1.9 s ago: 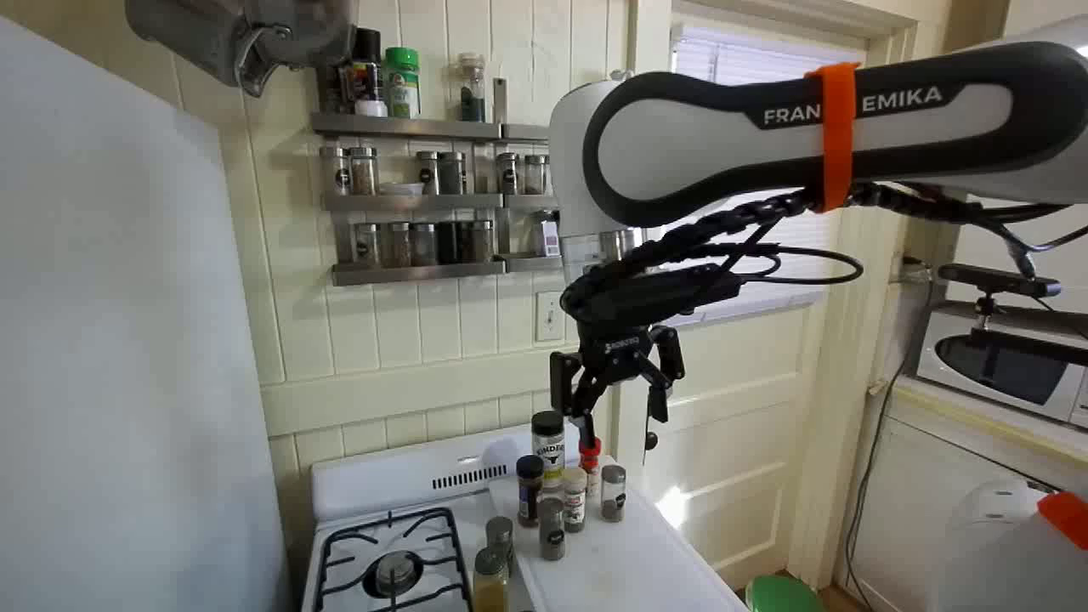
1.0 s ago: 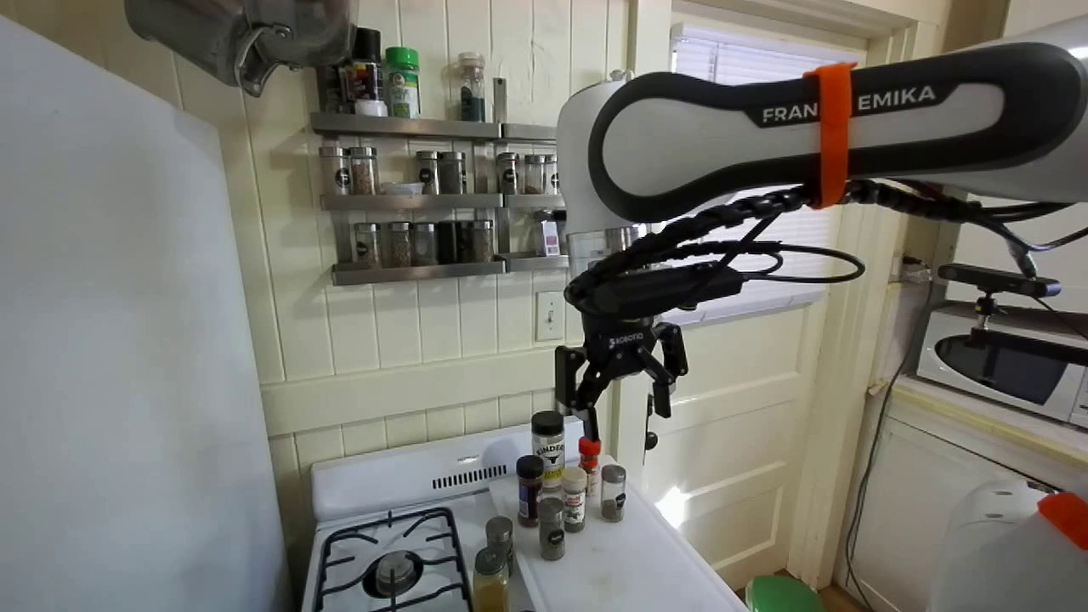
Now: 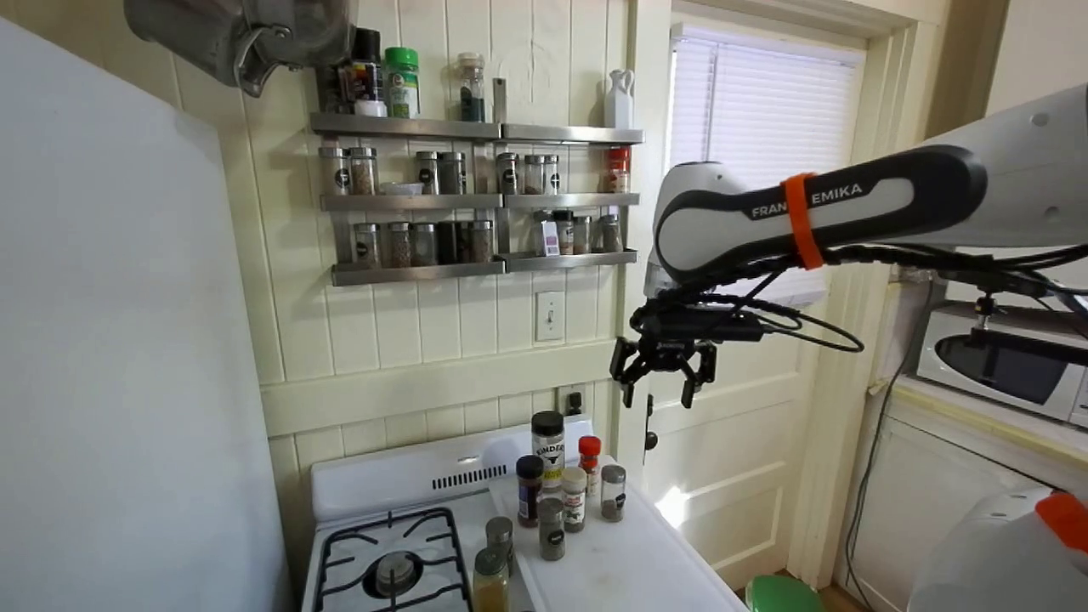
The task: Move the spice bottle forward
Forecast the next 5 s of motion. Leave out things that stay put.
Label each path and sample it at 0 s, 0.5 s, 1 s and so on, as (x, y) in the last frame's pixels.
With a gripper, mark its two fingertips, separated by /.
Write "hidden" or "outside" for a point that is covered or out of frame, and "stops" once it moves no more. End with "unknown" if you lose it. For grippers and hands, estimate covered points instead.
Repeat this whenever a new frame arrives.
gripper: (684, 407)/(630, 407) (683, 420)/(632, 419) (672, 419)/(625, 419) (660, 438)/(617, 441) (648, 452)/(614, 455) (634, 458)/(603, 460) (627, 468)/(598, 471) (625, 474)/(600, 476) (623, 473)/(600, 475) (618, 466)/(596, 468) (616, 467)/(594, 469)

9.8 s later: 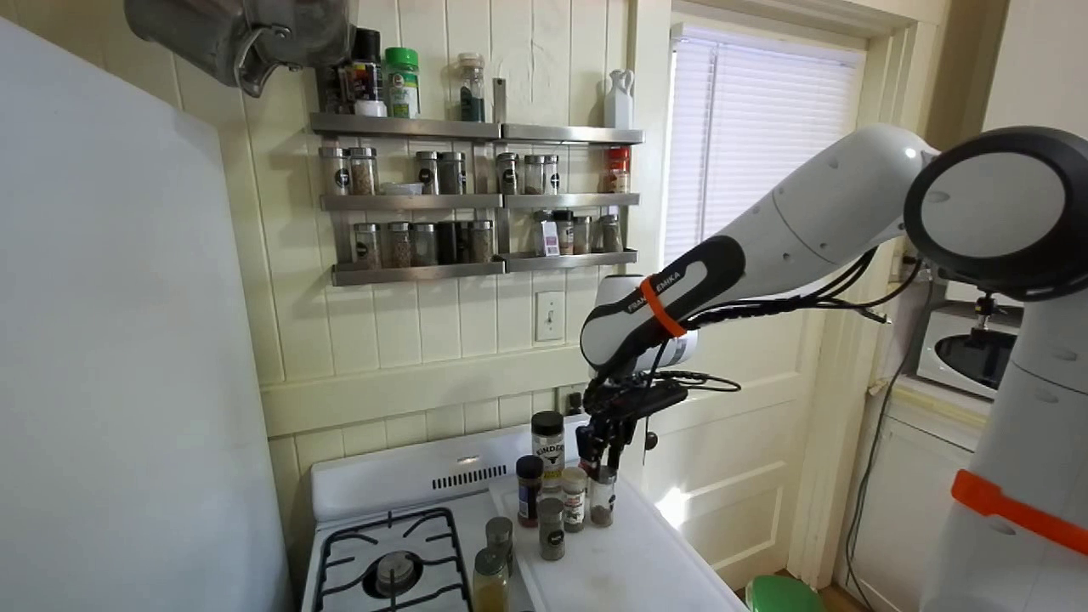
gripper: (613, 469)/(595, 479) (612, 468)/(597, 478) (617, 463)/(596, 476) (631, 444)/(595, 459) (634, 440)/(598, 456) (625, 441)/(593, 464) (615, 441)/(585, 464) (609, 447)/(579, 472) (613, 459)/(583, 484) (625, 463)/(596, 490) (627, 461)/(599, 489)

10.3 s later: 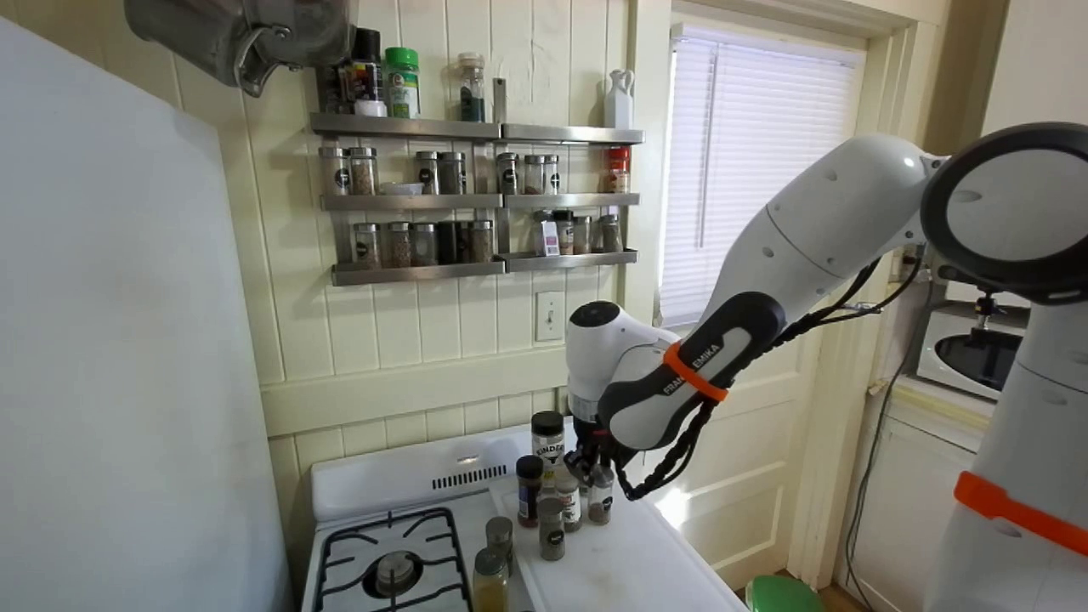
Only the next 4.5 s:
round silver jar lid: (600, 473) (597, 466) (600, 489) (603, 514) (607, 539) (623, 568) (629, 574) stops
gripper: (604, 467)/(588, 483) (601, 461)/(585, 477) (601, 470)/(584, 486) (603, 490)/(585, 505) (609, 527)/(592, 545) (624, 557)/(608, 577) (631, 562)/(615, 584) (624, 535)/(596, 573) (648, 506)/(613, 539) (717, 434)/(675, 464)

